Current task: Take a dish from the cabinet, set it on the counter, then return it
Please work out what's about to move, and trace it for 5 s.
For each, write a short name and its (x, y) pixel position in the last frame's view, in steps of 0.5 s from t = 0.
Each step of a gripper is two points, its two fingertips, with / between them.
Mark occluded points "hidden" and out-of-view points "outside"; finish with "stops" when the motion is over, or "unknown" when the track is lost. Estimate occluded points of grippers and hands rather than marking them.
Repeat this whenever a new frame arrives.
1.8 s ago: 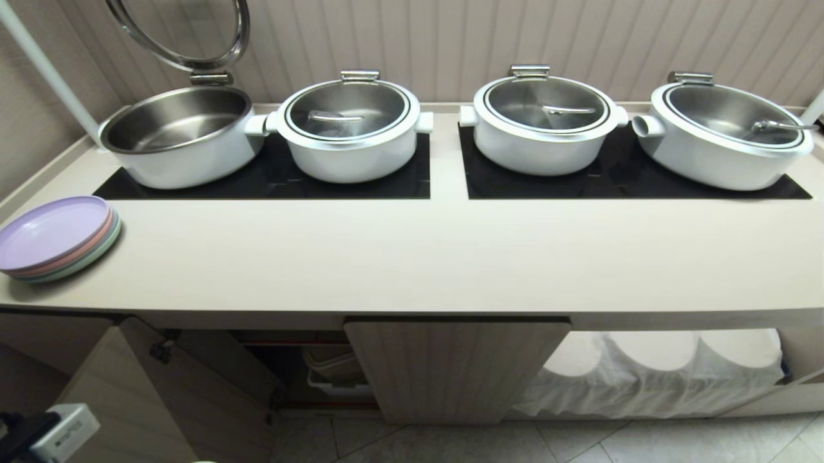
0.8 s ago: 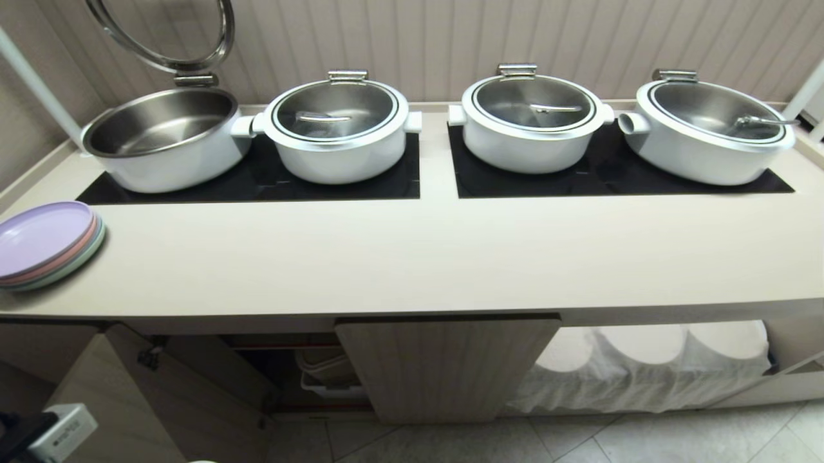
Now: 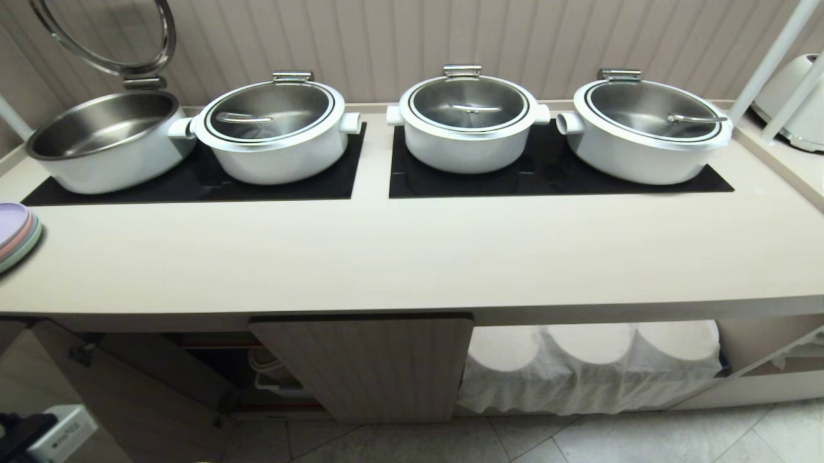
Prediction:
white bowl: (202, 462) (201, 462) (198, 461) (195, 453) (205, 419) (247, 332) (297, 267) (314, 250) (318, 247) stops
robot's left gripper: outside outside outside outside (157, 416)/(161, 416) (203, 327)/(207, 326) (255, 270)/(259, 268) (285, 258)/(288, 256) (289, 257)/(291, 255) stops

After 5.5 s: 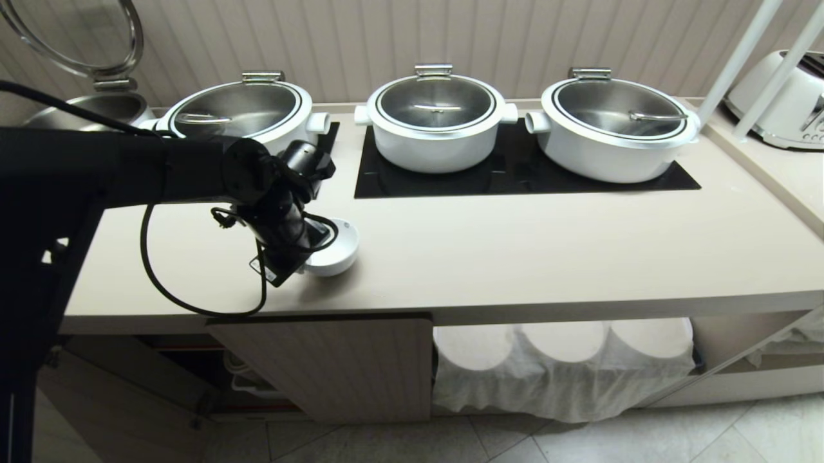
white bowl: (324, 247) (314, 258) (309, 261) (313, 257) (316, 255) stops
robot's left gripper: (293, 263)/(297, 260) (280, 278)/(307, 251) (275, 281)/(312, 245) (277, 276)/(317, 237) (281, 273)/(321, 231) (282, 268)/(321, 224) (282, 265)/(321, 220) (268, 274)/(312, 226) (244, 264)/(303, 223) (213, 269)/(288, 253) (222, 261)/(277, 253)

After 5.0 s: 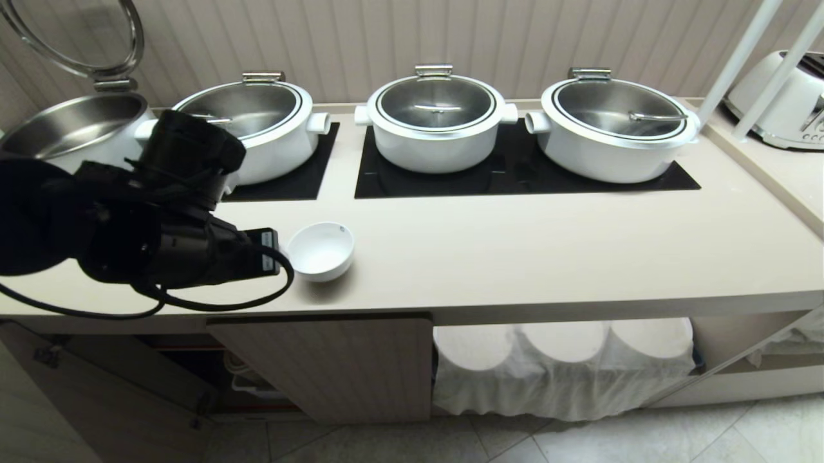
robot's left gripper: (222, 261)/(277, 253) (221, 252)/(224, 252) (156, 292)/(158, 292) (52, 376)/(56, 376) outside outside outside outside outside outside outside

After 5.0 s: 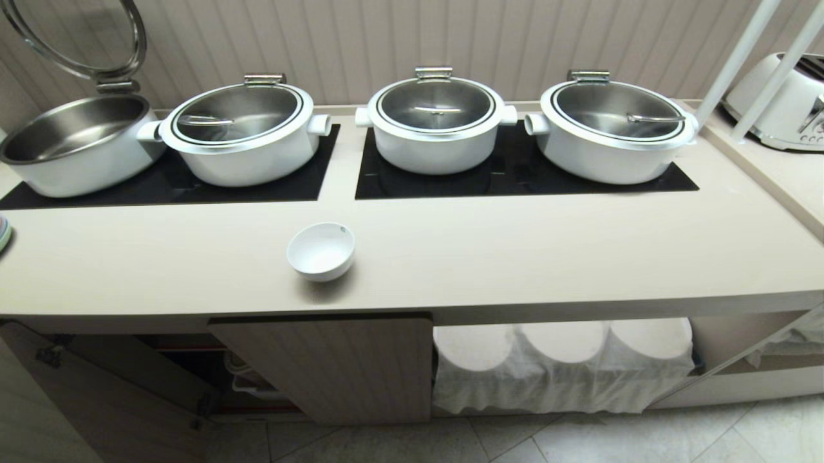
robot's left gripper: outside outside (46, 350)/(49, 350) (147, 241)/(149, 241) (206, 247)/(208, 247) (255, 259)/(257, 258) (244, 265)/(274, 256) (231, 261)/(283, 247) (251, 256)/(306, 240) (257, 264)/(312, 247) (260, 270)/(316, 255)

